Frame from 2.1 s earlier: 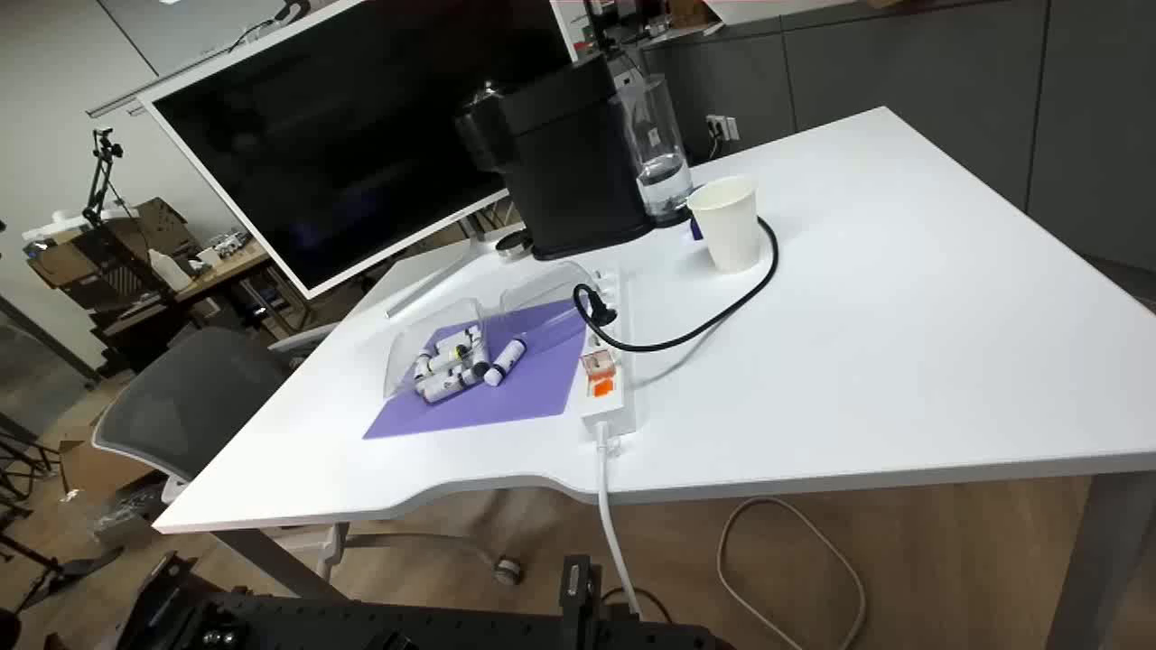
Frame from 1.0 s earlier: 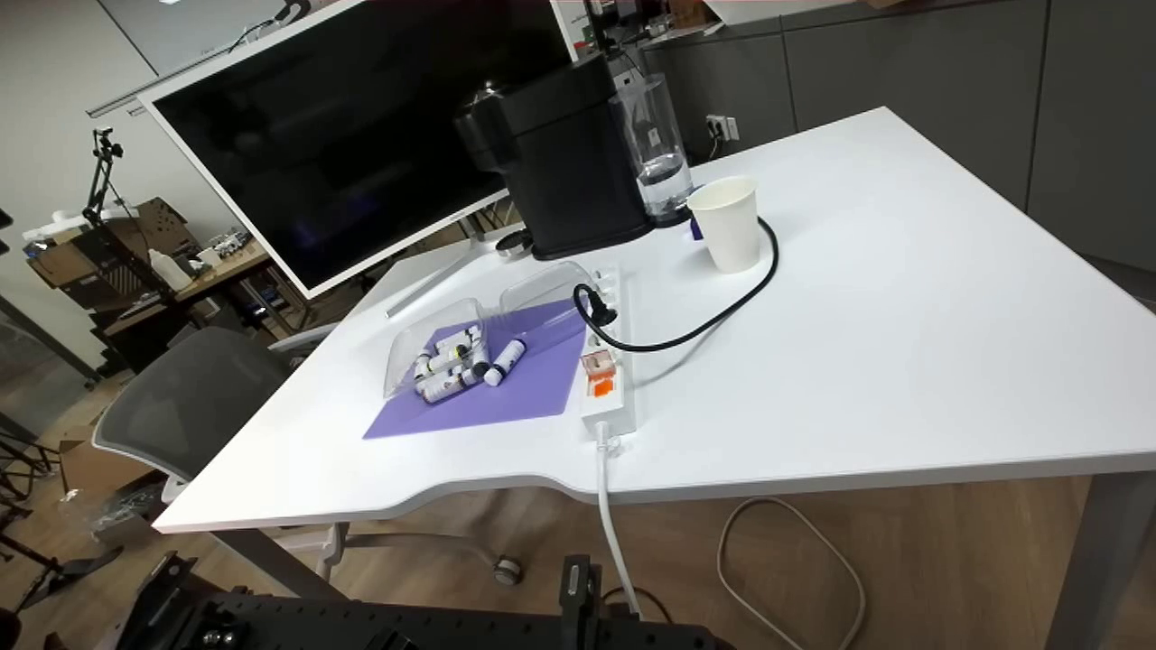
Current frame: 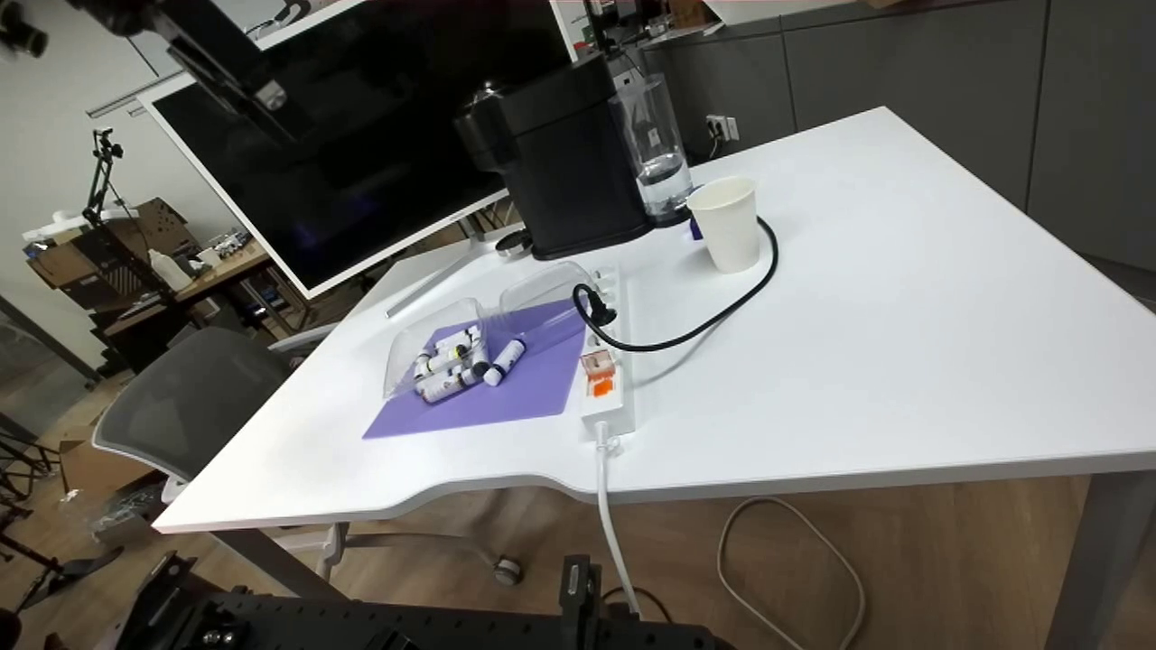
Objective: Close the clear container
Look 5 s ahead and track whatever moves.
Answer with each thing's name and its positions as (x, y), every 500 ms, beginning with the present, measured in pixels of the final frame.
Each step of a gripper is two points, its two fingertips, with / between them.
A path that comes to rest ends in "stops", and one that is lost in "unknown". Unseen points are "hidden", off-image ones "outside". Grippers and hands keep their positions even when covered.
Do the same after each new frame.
gripper: (304, 129)/(289, 140) (414, 171)/(398, 152) (421, 162)/(403, 137) (478, 174)/(462, 128) (514, 236)/(503, 188) (524, 251)/(509, 208) (534, 256)/(521, 212) (557, 281)/(545, 237) (574, 312)/(562, 271) (576, 326)/(563, 288) (577, 320)/(558, 285)

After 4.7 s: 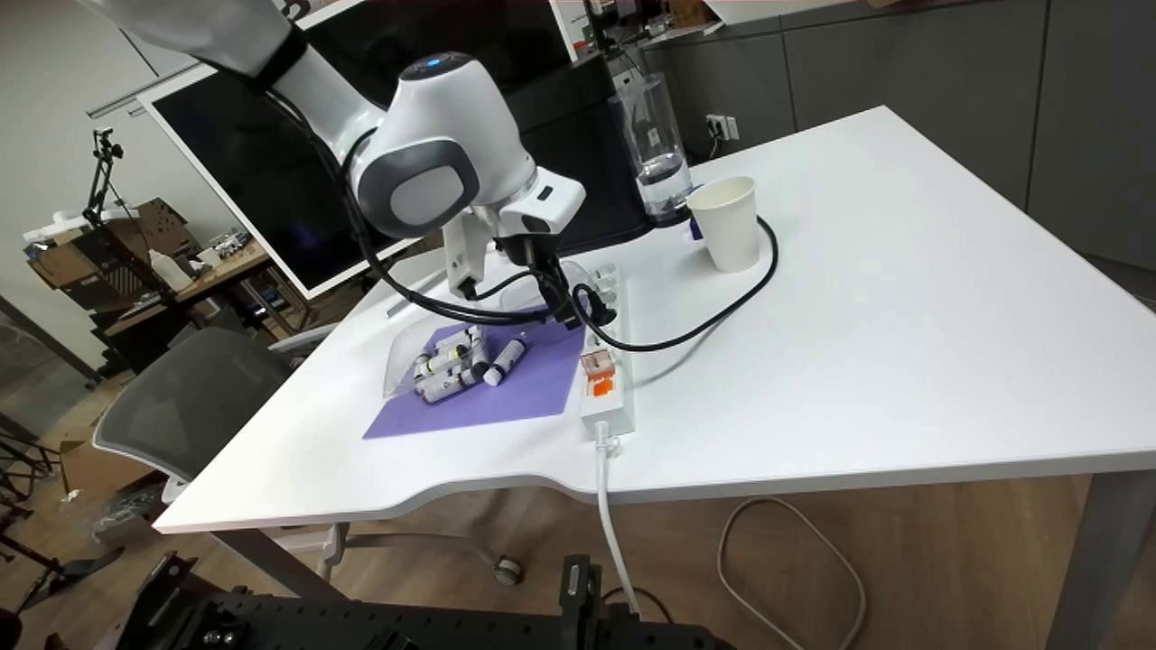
clear plastic hinged container: (486, 330) (483, 329) (476, 327) (465, 324) (458, 324) (452, 324) (446, 325) (442, 327) (440, 329) (439, 331) (439, 340)
gripper: (578, 326)/(564, 288) (575, 316)/(553, 282) (569, 303)/(539, 272) (548, 289)/(505, 267) (527, 295)/(476, 282) (514, 271)/(460, 268) (500, 260)/(444, 262) (480, 253)/(424, 261) (456, 261)/(399, 275) (431, 278)/(372, 295) (411, 288)/(351, 302)

